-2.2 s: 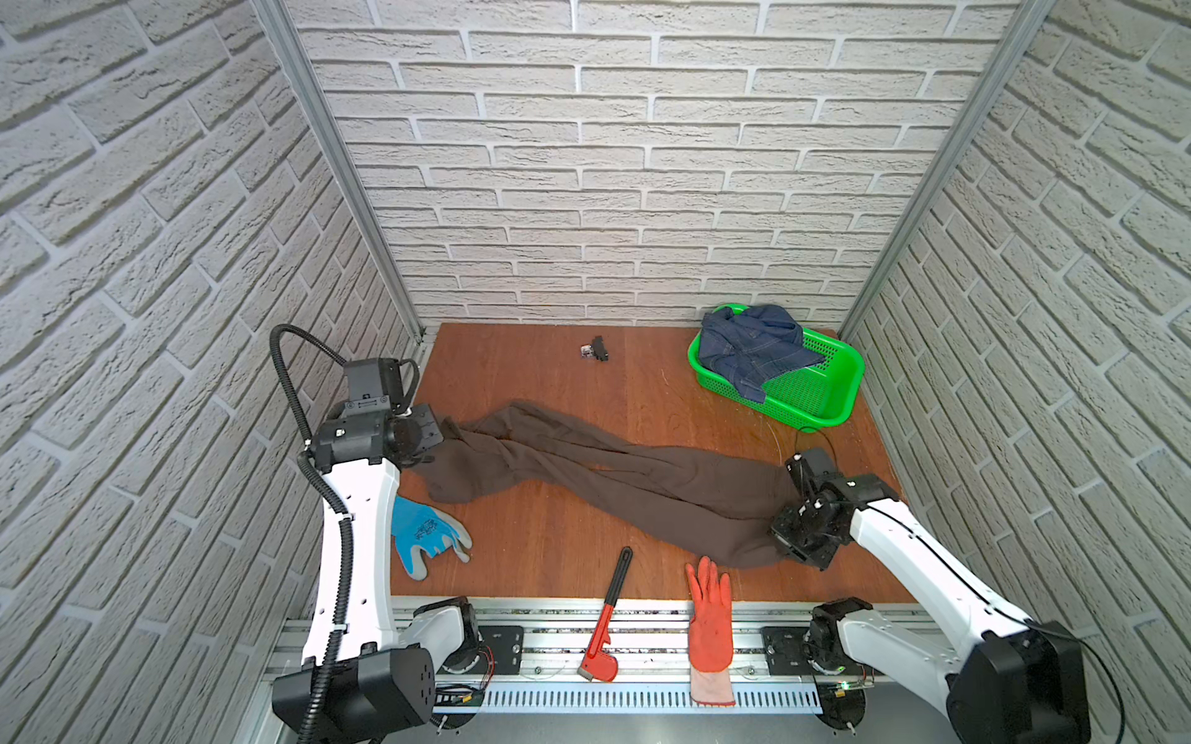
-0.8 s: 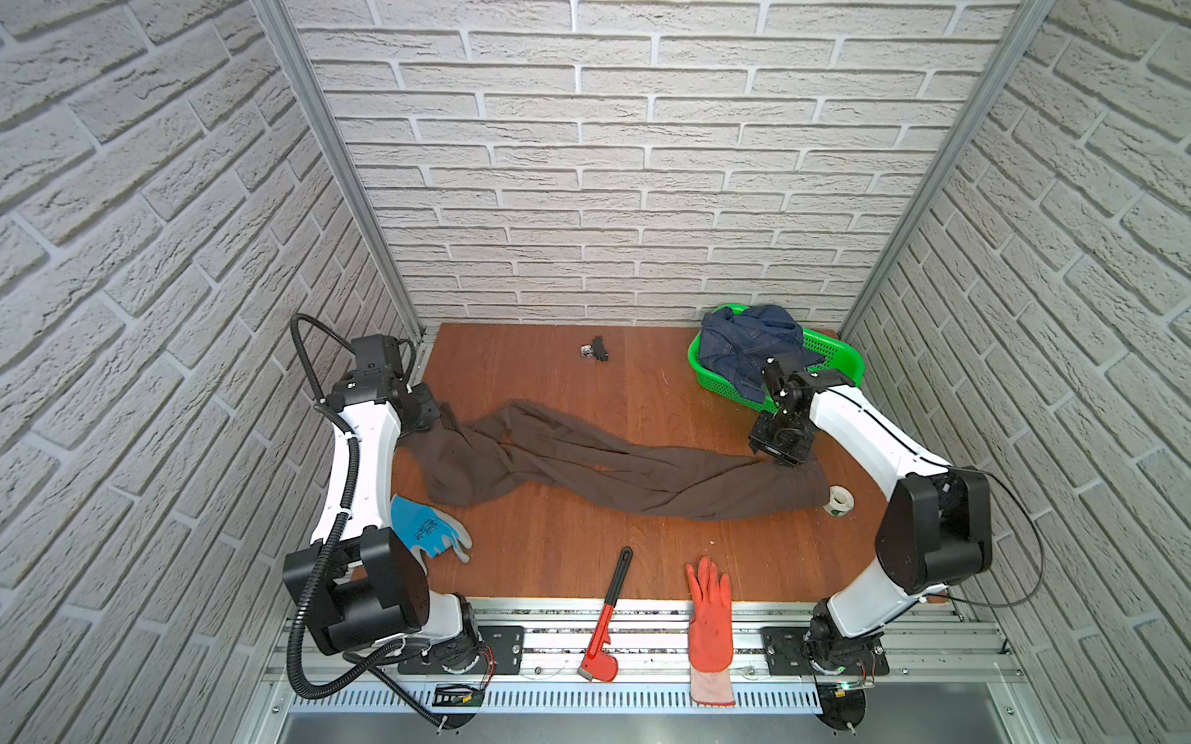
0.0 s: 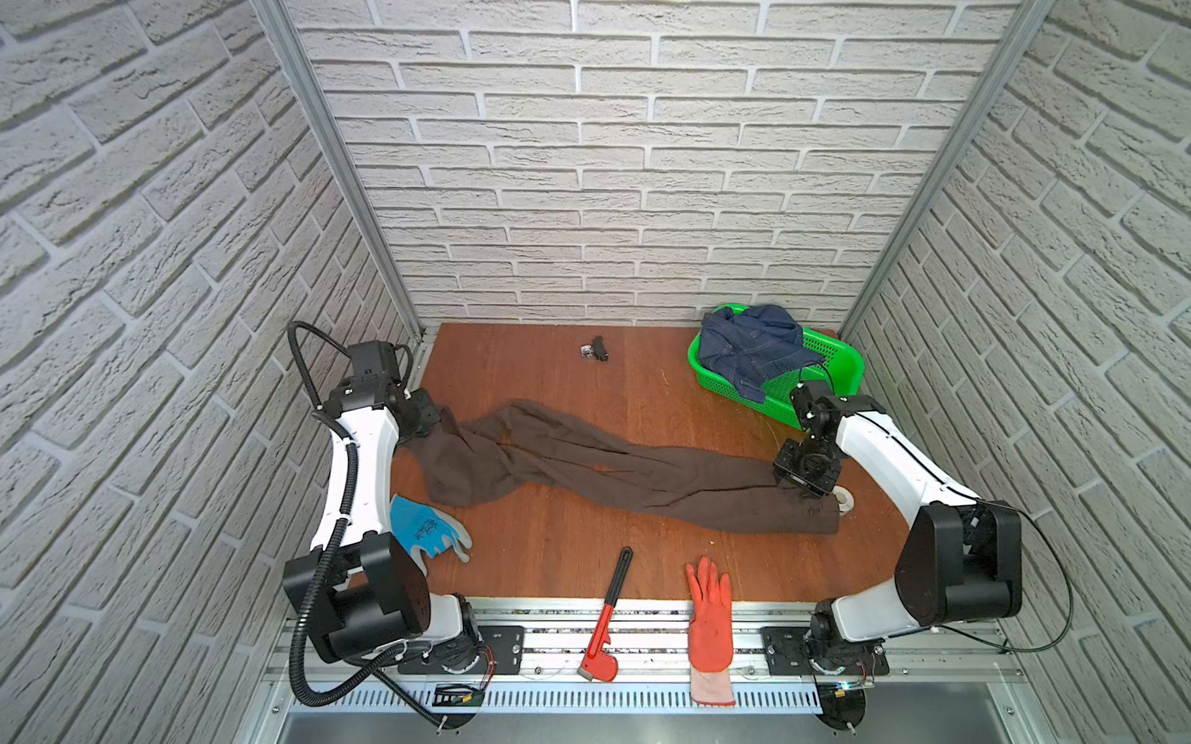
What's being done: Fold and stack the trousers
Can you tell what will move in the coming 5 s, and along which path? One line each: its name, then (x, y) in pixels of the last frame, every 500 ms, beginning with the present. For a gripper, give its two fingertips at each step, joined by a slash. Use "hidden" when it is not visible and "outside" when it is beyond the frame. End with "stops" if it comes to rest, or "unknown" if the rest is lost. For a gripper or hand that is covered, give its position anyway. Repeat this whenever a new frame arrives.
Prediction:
brown trousers: (620, 471) (622, 472) (633, 484) (633, 484) (627, 478) (625, 469) (622, 460) (621, 453) (643, 484) stops
left gripper: (435, 415)/(432, 422) (435, 418)/(432, 426) (435, 420)/(432, 428) (435, 420)/(432, 428) (428, 409)/(424, 417) (419, 421)/(415, 429) (409, 433)/(405, 441) (401, 447)/(397, 454) (392, 464)/(386, 472) (401, 427)/(407, 443) (425, 403)/(434, 422)
right gripper: (783, 472)/(795, 480) (795, 484)/(808, 495) (796, 519)/(821, 547) (787, 536)/(817, 571) (780, 532)/(796, 549) (789, 507)/(802, 521) (798, 483)/(808, 494) (807, 462)/(814, 471) (835, 485)/(844, 496) (798, 452)/(822, 471) (735, 443)/(763, 457)

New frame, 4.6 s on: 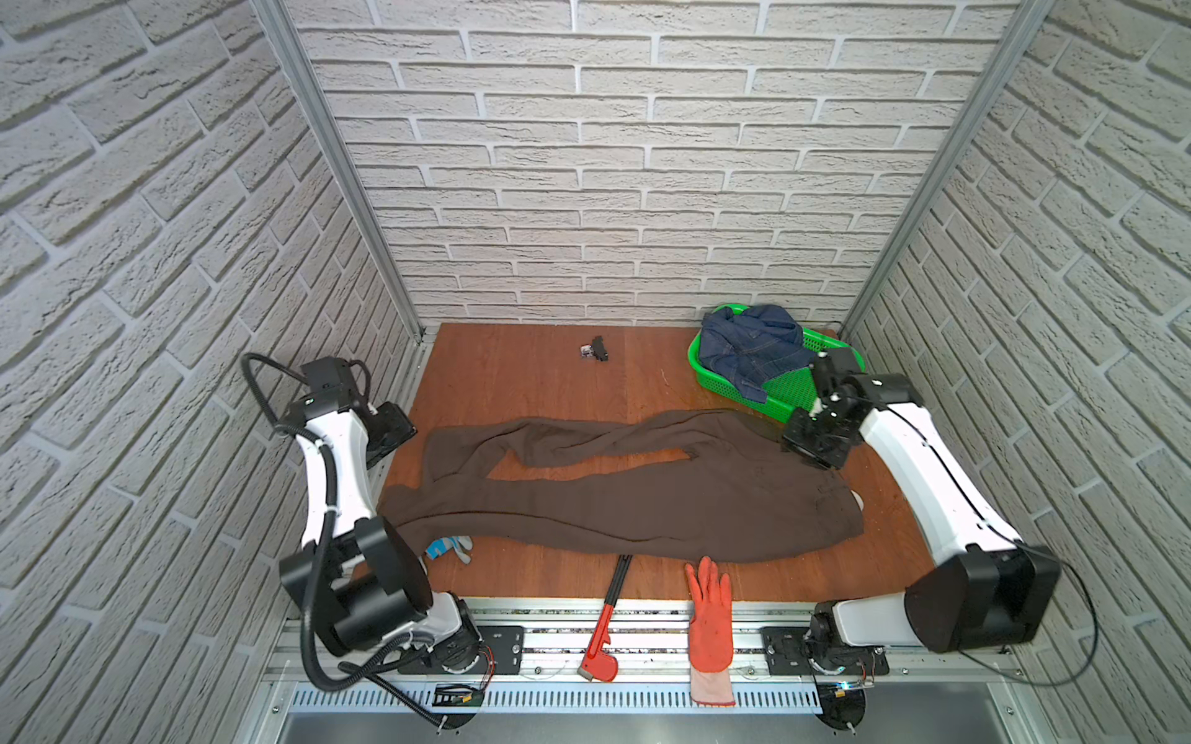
brown trousers: (644, 491) (642, 491) (636, 493) (635, 491) (634, 490) (631, 489) (627, 489) (627, 490) (629, 492) (632, 494) (622, 500)
left gripper: (404, 417)/(413, 435) (430, 400)/(439, 418) (445, 418)/(449, 430) (442, 397)/(443, 407) (439, 376)/(437, 384) (433, 369)/(429, 377) (421, 384)/(418, 393) (422, 399)/(419, 408) (431, 414)/(428, 422) (439, 429)/(437, 436) (443, 437)/(441, 447)
right gripper: (787, 443)/(815, 463) (722, 443)/(750, 456) (720, 448)/(744, 459) (734, 433)/(755, 444) (747, 418)/(766, 429) (741, 411)/(759, 421) (705, 415)/(726, 422) (699, 420)/(721, 426) (714, 426)/(734, 432) (728, 432)/(747, 438) (746, 481)/(765, 485)

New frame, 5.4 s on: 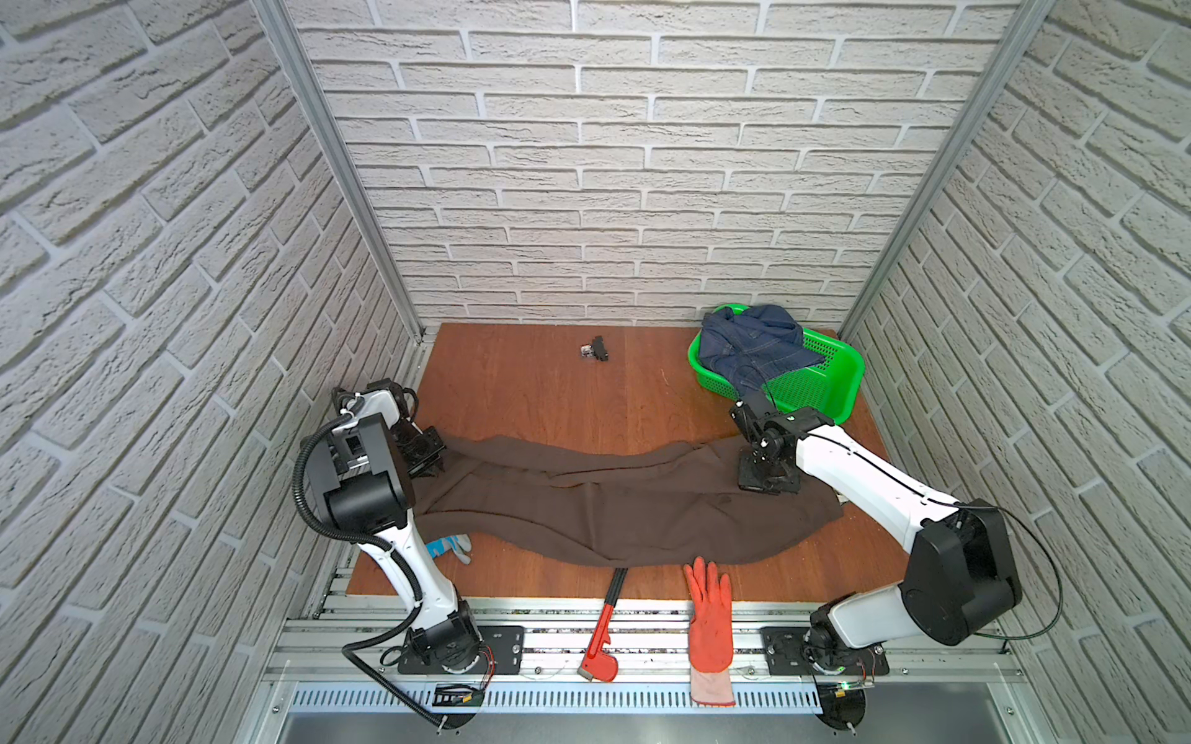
left gripper: (441, 446)/(439, 463) (413, 368)/(417, 387) (438, 439)/(444, 455) (430, 446)/(431, 460) (435, 437)/(429, 454) (433, 436)/(427, 453) (430, 432)/(424, 449) (428, 429)/(422, 446) (428, 428)/(422, 446) (424, 416)/(421, 436) (430, 410)/(432, 429)
right gripper: (744, 485)/(767, 489) (744, 474)/(770, 478) (744, 475)/(770, 478) (745, 477)/(770, 480) (748, 483)/(772, 487) (759, 506)/(780, 513) (768, 506)/(793, 514) (733, 455)/(763, 466) (706, 444)/(737, 455) (742, 445)/(776, 459) (728, 449)/(762, 462)

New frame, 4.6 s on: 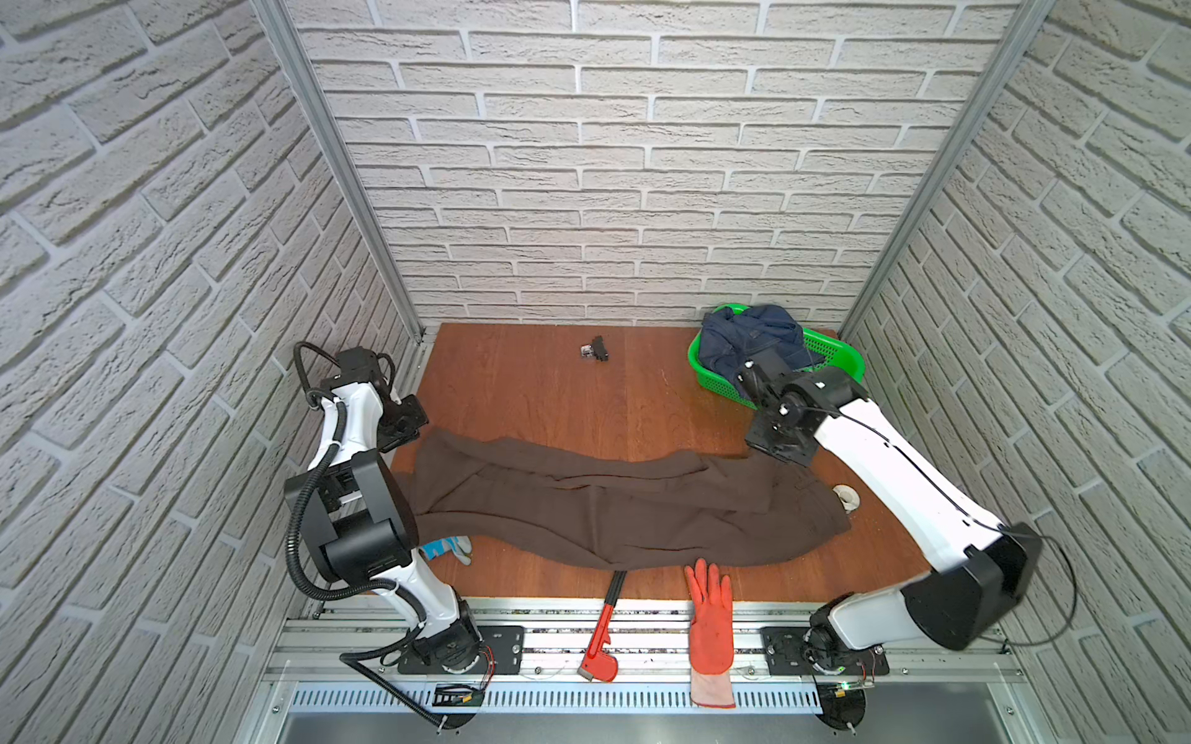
left gripper: (422, 413)/(421, 433) (432, 409)/(435, 428) (432, 411)/(435, 429) (432, 411)/(435, 430) (432, 409)/(435, 428) (432, 409)/(435, 428) (432, 411)/(435, 429) (432, 412)/(435, 431) (438, 418)/(442, 436) (460, 432)/(463, 448) (478, 442)/(479, 457)
right gripper: (752, 445)/(785, 459) (722, 450)/(756, 463) (733, 495)/(758, 506) (765, 567)/(785, 580) (741, 474)/(776, 491) (757, 448)/(791, 465) (770, 447)/(798, 462) (798, 435)/(816, 447) (841, 429)/(850, 440) (847, 443)/(855, 454) (851, 454)/(859, 465)

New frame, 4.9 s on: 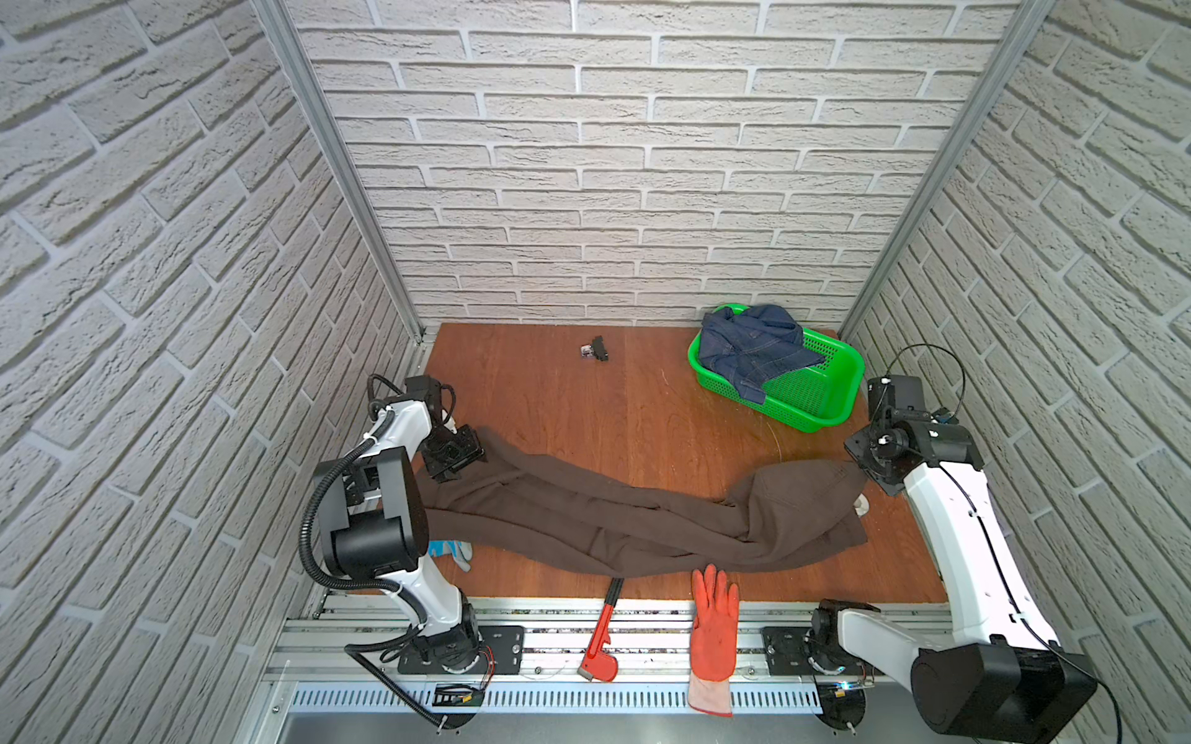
left gripper: (478, 443)/(480, 458) (476, 442)/(475, 454) (460, 432)/(459, 442) (434, 421)/(432, 429) (414, 396)/(412, 405) (416, 414)/(412, 424) (420, 422)/(421, 436) (446, 458)/(435, 476) (457, 463)/(441, 487) (451, 458)/(441, 473) (440, 448)/(436, 457)
right gripper: (852, 454)/(860, 465) (848, 453)/(856, 464) (845, 452)/(854, 463) (844, 451)/(853, 462) (842, 446)/(851, 457) (841, 443)/(850, 454) (838, 441)/(847, 452) stops

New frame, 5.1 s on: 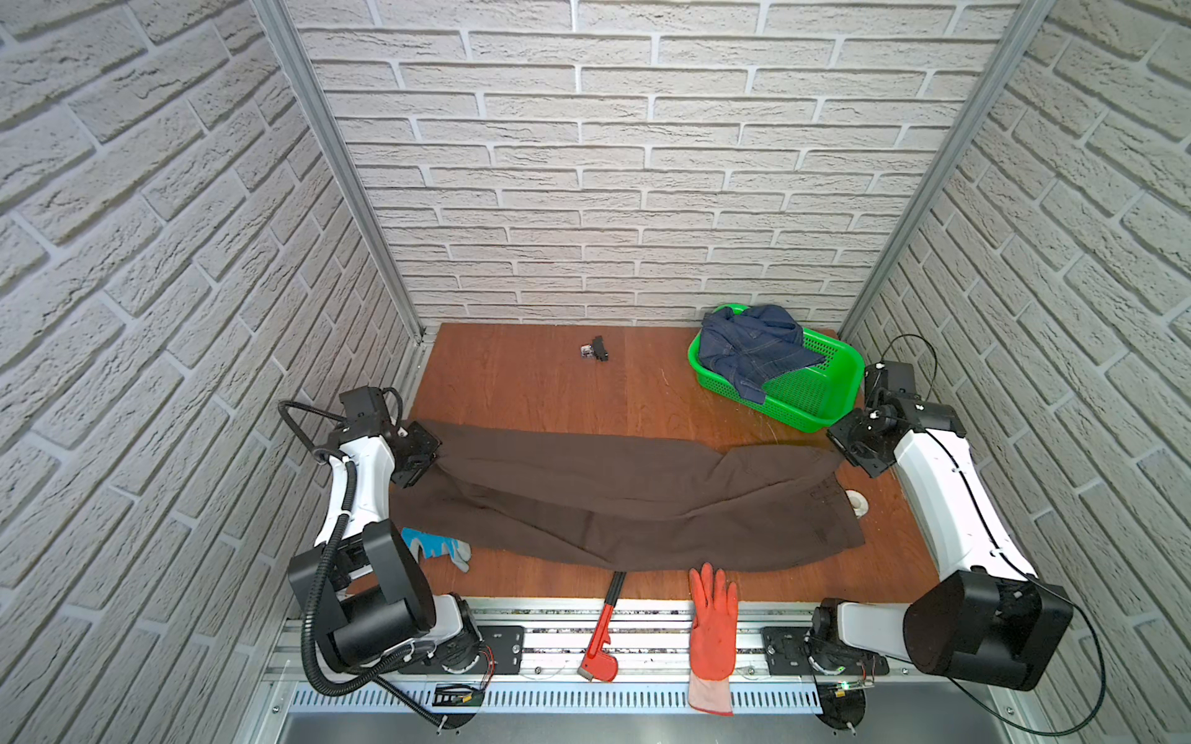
brown trousers: (622, 498) (625, 510) (638, 485) (640, 483) (643, 480) (644, 476) (644, 471) stops
green plastic basket: (780, 370) (780, 370) (780, 370) (778, 364) (775, 357) (775, 351) stops
left gripper: (437, 445)/(434, 454) (398, 435)/(393, 445) (441, 389)/(437, 398) (447, 383)/(444, 392) (452, 377)/(450, 387) (457, 369)/(453, 380) (459, 359)/(449, 373) (447, 401)/(434, 417) (432, 433)/(420, 450) (453, 446)/(443, 458) (467, 445)/(458, 456)
right gripper: (832, 439)/(841, 450) (867, 448)/(875, 459) (821, 404)/(830, 415) (814, 399)/(824, 410) (806, 395)/(817, 406) (803, 390)/(816, 403) (804, 382)/(822, 402) (784, 431)/(814, 455) (778, 471)/(808, 495) (796, 472)/(818, 493) (778, 458)/(804, 480)

